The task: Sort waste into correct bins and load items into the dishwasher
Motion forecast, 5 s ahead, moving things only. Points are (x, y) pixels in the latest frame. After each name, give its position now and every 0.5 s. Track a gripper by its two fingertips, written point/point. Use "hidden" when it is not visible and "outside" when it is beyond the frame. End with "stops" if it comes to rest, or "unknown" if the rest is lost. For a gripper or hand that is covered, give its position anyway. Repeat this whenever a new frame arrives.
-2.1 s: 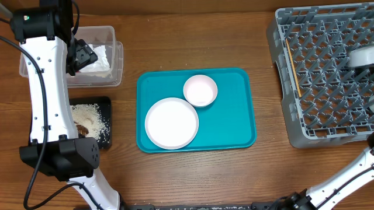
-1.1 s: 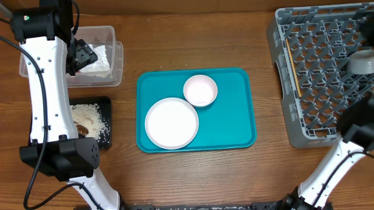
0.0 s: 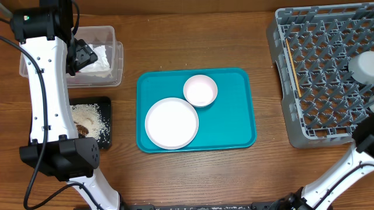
small pink bowl: (200, 90) (200, 90) (200, 90) (200, 90) (200, 90) (214, 73) (311, 28) (364, 11) (348, 11) (345, 18) (347, 26)
robot's right gripper: outside (312, 37)/(318, 47) (220, 80)/(235, 82) (179, 88)/(197, 88) (181, 90)/(192, 91) (193, 83)/(193, 83) (301, 5)/(301, 5) outside (341, 2)/(341, 2) (335, 14)/(336, 15) (361, 18)/(361, 30)

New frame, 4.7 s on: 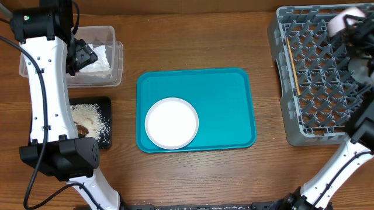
small pink bowl: (346, 22) (348, 29) (348, 36) (348, 39) (347, 41) stops
robot's right gripper: (349, 16)/(351, 22) (367, 14)/(367, 28) (369, 4)/(370, 6) (339, 18)/(341, 20) (349, 31)/(353, 34) (365, 1)/outside (261, 51)/(281, 67) (195, 114)/(220, 118) (194, 126)/(210, 131) (193, 130)/(205, 134) (199, 133)/(199, 133)

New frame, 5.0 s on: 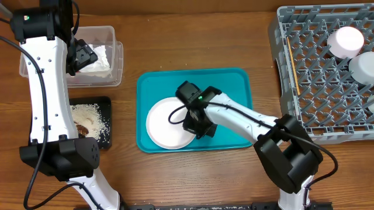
pale pink plate: (172, 123) (248, 58) (318, 26) (324, 23) (313, 27) hidden (302, 41) stops
robot's right gripper: (199, 133)/(199, 133) (280, 68)/(281, 69) (358, 39)/(359, 39) (346, 43)/(346, 43) (323, 50)/(323, 50) (310, 52)/(321, 56) (330, 34)/(359, 62) (319, 116)/(346, 146) (298, 139)/(324, 167) (298, 126)/(322, 153) (281, 117)/(303, 124)

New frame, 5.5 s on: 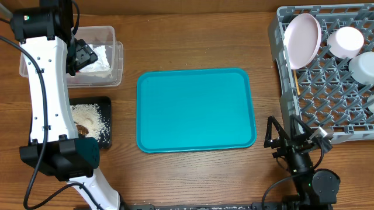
robot's left gripper: (56, 84)/(85, 65) (56, 84)/(85, 65) (56, 84)/(85, 65) (56, 84)/(85, 65) (56, 84)/(85, 65) (56, 84)/(85, 65) (48, 96)/(80, 74) (79, 113)/(111, 97) (99, 124)/(130, 121) (104, 122)/(134, 120) (103, 123)/(134, 123)
robot's right gripper: (270, 116)/(292, 114) (273, 115)/(301, 114) (272, 118)/(302, 117) stops

